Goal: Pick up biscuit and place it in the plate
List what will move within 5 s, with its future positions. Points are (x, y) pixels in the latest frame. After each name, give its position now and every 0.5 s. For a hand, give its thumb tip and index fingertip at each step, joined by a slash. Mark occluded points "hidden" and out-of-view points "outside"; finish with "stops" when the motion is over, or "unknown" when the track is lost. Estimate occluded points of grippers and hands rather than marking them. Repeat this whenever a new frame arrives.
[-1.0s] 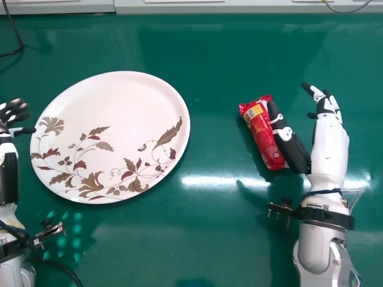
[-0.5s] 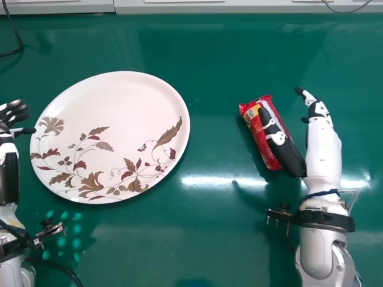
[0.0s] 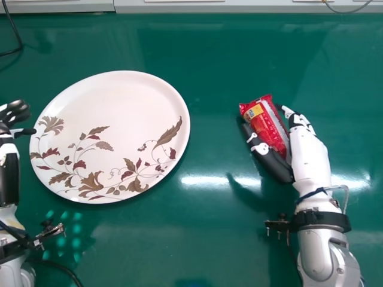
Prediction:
red biscuit packet: (268, 132) (268, 132) (269, 132) (271, 133) (276, 132) (282, 125) (283, 99) (241, 84) (175, 85) (120, 87) (114, 98)
left robot hand: (1, 124)/(23, 102) (1, 127)/(21, 104) (0, 132)/(18, 108) (0, 134)/(18, 110) (0, 135)/(19, 110) (1, 133)/(21, 110) (2, 131)/(23, 109) (6, 127)/(27, 106) (11, 123)/(32, 102) (15, 120)/(36, 98) (14, 119)/(33, 96)
right robot hand: (244, 124)/(276, 105) (247, 132)/(279, 114) (249, 140)/(282, 123) (251, 144)/(283, 126) (269, 132)/(289, 128) (280, 121)/(298, 122) (282, 96)/(302, 96) (242, 82)/(261, 79) (177, 83)/(193, 76) (123, 86)/(137, 75) (115, 94)/(129, 84)

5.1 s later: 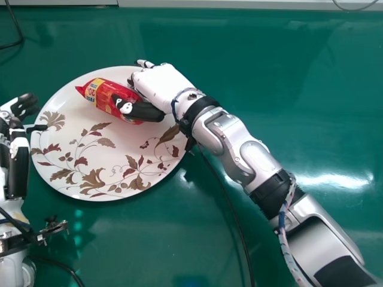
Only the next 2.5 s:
red biscuit packet: (113, 100) (113, 102) (116, 105) (122, 107) (127, 107) (129, 107)
left robot hand: (14, 119)/(32, 96) (17, 119)/(35, 95) (24, 119)/(42, 95) (31, 118)/(48, 93) (31, 117)/(48, 90) (32, 117)/(51, 89)
right robot hand: (114, 96)/(127, 85) (116, 91)/(131, 52) (150, 74)/(167, 31) (223, 53)/(235, 36) (276, 58)/(277, 49) (301, 62)/(299, 55)

